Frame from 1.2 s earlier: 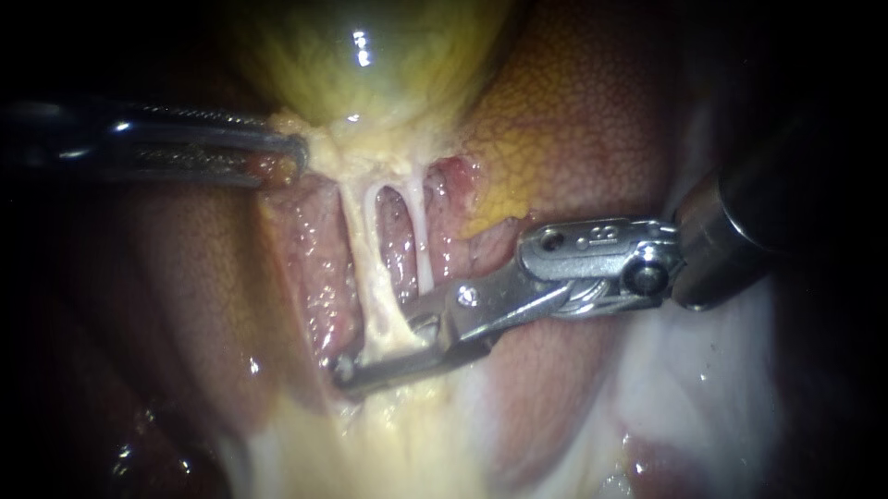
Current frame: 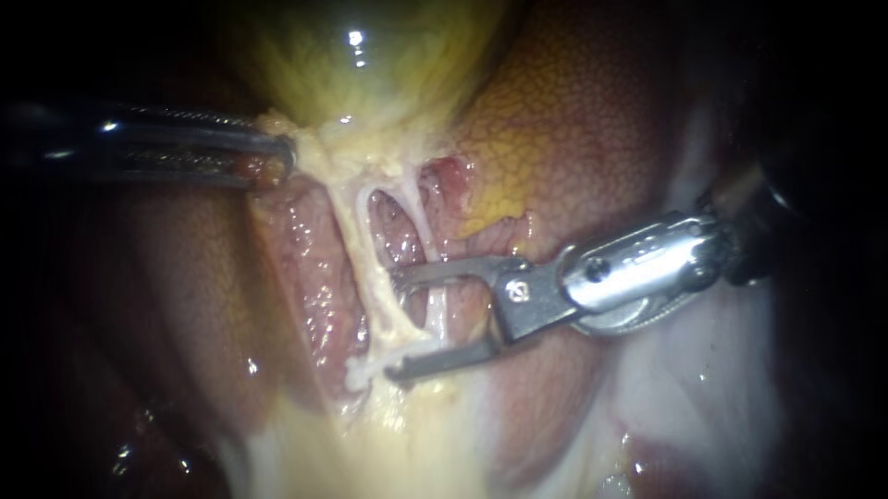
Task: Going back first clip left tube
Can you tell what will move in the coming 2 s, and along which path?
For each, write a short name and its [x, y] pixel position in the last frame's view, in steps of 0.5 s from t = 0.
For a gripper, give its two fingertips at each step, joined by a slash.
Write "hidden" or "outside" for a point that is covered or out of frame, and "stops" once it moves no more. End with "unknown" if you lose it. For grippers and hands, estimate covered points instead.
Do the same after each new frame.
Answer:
white surgical clip: [395, 359] [390, 363] [384, 368] [393, 376] [401, 381]
green gallbladder: [362, 69] [362, 70] [362, 71] [372, 71] [380, 72]
thick cream tube (cystic duct): [368, 268] [365, 270] [361, 273] [379, 279] [393, 284]
thin pale tube (cystic artery): [431, 256] [424, 259] [416, 261] [432, 268] [444, 272]
left gripper: [294, 147]/[286, 173] [293, 147]/[285, 173] [292, 147]/[283, 173] [325, 147]/[316, 173] [350, 147]/[341, 173]
right gripper: [390, 279]/[387, 374] [453, 254]/[454, 356] [516, 229]/[521, 338] [533, 228]/[537, 336] [536, 230]/[540, 338]

